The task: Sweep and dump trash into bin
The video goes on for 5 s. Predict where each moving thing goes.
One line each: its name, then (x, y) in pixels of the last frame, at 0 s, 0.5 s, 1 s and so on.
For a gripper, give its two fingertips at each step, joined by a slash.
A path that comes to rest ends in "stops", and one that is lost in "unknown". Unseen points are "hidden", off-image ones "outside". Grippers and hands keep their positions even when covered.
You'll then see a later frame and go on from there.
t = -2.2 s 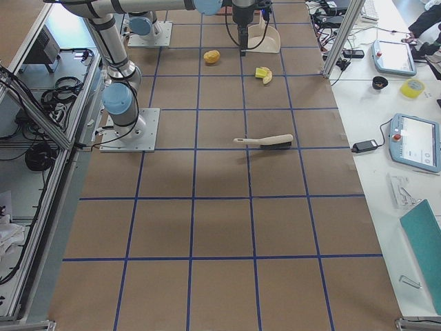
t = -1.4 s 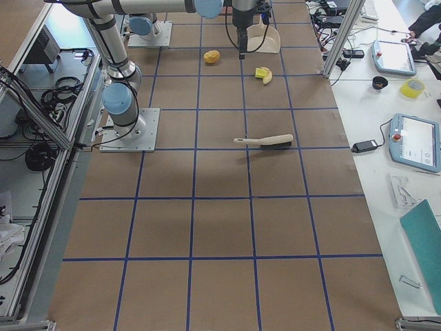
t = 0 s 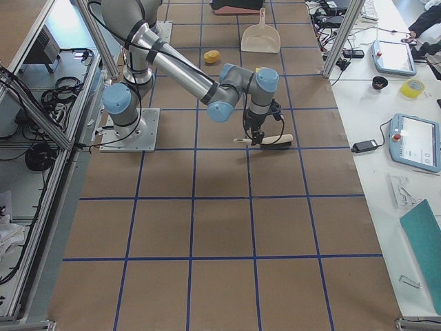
beige hand brush with black bristles: (269, 141) (269, 141) (269, 141) (269, 141) (269, 141) (270, 136) (271, 129) (270, 106) (263, 91) (258, 78) (256, 67)
yellow sponge piece: (260, 72) (260, 72) (260, 72) (260, 72) (260, 72) hidden hidden hidden hidden (262, 68) (267, 57)
pale curved bread piece: hidden (267, 76) (267, 76) (267, 76) (267, 76) hidden hidden (267, 76) (267, 75) (269, 71) (273, 63)
robot's left gripper: outside (250, 3)/(264, 4) (257, 11)/(271, 10) (258, 14)/(272, 13) (258, 16)/(271, 16) (256, 17)/(270, 16) (256, 18)/(268, 18) (261, 20)/(266, 20) (263, 20)/(268, 19) (263, 25)/(268, 24) (263, 26)/(268, 26)
robot's right gripper: (247, 130)/(253, 145) (242, 138)/(249, 152) (239, 139)/(243, 152) (241, 143)/(243, 149) (241, 143)/(243, 148) (242, 142)/(243, 147) (245, 130)/(246, 134) (243, 102)/(243, 105) (236, 80)/(236, 83) (232, 72)/(232, 75) (229, 70)/(228, 72)

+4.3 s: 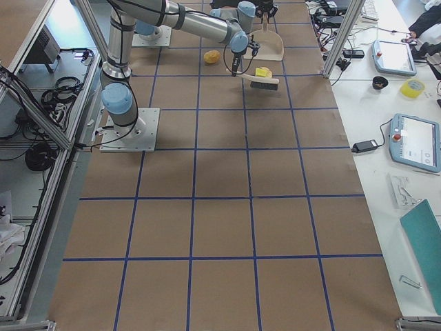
beige hand brush with black bristles: (259, 81) (257, 71) (254, 60) (253, 53) (253, 50) (247, 50) (226, 55) (205, 60) (204, 59) (210, 55) (220, 48)
beige dustpan: (264, 44) (264, 45) (265, 45) (264, 45) (262, 44) (257, 43) (245, 42) (232, 41) (228, 41) stops
orange potato-shaped lump: (212, 57) (212, 57) (212, 57) (212, 57) (212, 57) (212, 57) (212, 57) (212, 57) (213, 55) (216, 52) (221, 43)
yellow sponge piece: (260, 72) (266, 61) (271, 50) (273, 43) (271, 42) (267, 41) (255, 41) (243, 41) (239, 41) stops
pale curved bread piece: (267, 74) (271, 66) (275, 58) (276, 54) (275, 52) (270, 51) (255, 50) (240, 50) (236, 50) (235, 50) (234, 44)
robot's left gripper: (263, 23)/(268, 23) (263, 25)/(268, 25) (263, 26)/(268, 26) (263, 26)/(268, 26) (263, 25)/(268, 25) (262, 19)/(267, 19) (248, 19)/(253, 20) (237, 20)/(242, 21) (233, 21)/(238, 22) stops
robot's right gripper: (234, 74)/(233, 76) (229, 71)/(229, 73) (229, 61)/(229, 63) (230, 51)/(231, 53) (232, 46)/(234, 49) (223, 46)/(223, 48) (199, 45)/(197, 47) (186, 46)/(182, 47) (185, 47)/(182, 48) (190, 43)/(188, 46) (199, 36)/(198, 39)

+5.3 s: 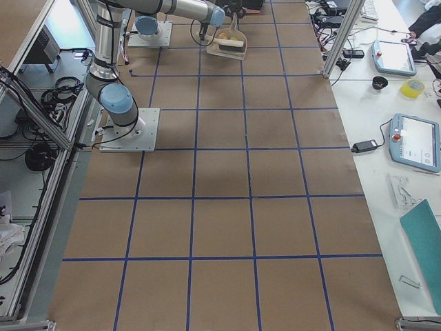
beige hand brush with black bristles: (227, 44) (243, 65) (259, 86) (276, 107) (275, 119) (274, 130) (273, 137) (273, 140) stops
beige dustpan: (228, 42) (231, 32) (235, 21) (238, 11) hidden hidden hidden hidden hidden hidden hidden
orange potato-shaped lump: (223, 38) (227, 28) (230, 19) (233, 10) hidden hidden hidden hidden hidden hidden hidden
yellow sponge piece: (236, 40) (239, 31) (243, 22) (246, 13) hidden hidden hidden hidden hidden hidden hidden
pale curved bread piece: (234, 41) (238, 33) (243, 25) (247, 17) hidden hidden hidden hidden hidden hidden hidden
robot's left gripper: (233, 23)/(238, 24) (232, 26)/(237, 27) (235, 21)/(240, 22) (248, 0)/(253, 1) outside outside outside outside outside outside outside
robot's right gripper: (203, 37)/(202, 40) (210, 45)/(209, 48) (234, 67)/(233, 70) (249, 100)/(249, 104) (247, 127)/(247, 131) (245, 133)/(245, 137) (245, 134)/(245, 139) (244, 137)/(244, 142) stops

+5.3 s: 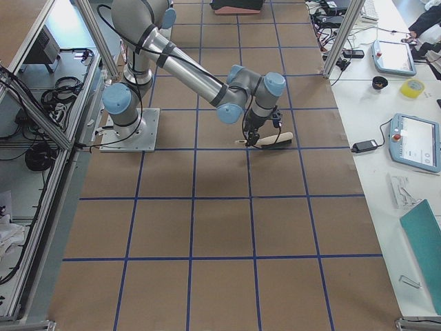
beige dustpan: hidden hidden hidden hidden (260, 3) (262, 13) (263, 26) (265, 38) stops
robot's left gripper: outside outside outside outside outside outside (264, 13)/(269, 13) (263, 20)/(268, 20) stops
robot's right gripper: (246, 133)/(247, 146) (261, 115)/(264, 131) (260, 76)/(264, 92) (249, 45)/(249, 59) (242, 36)/(242, 49) (240, 37)/(241, 51) (239, 39)/(241, 52) (241, 36)/(242, 50) (244, 36)/(245, 50) stops

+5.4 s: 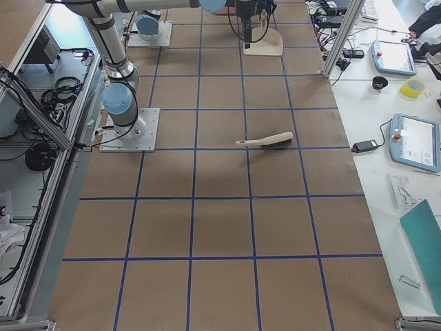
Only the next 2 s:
robot's left gripper: (261, 21)/(267, 21) (262, 16)/(269, 17) outside/(274, 1) outside outside

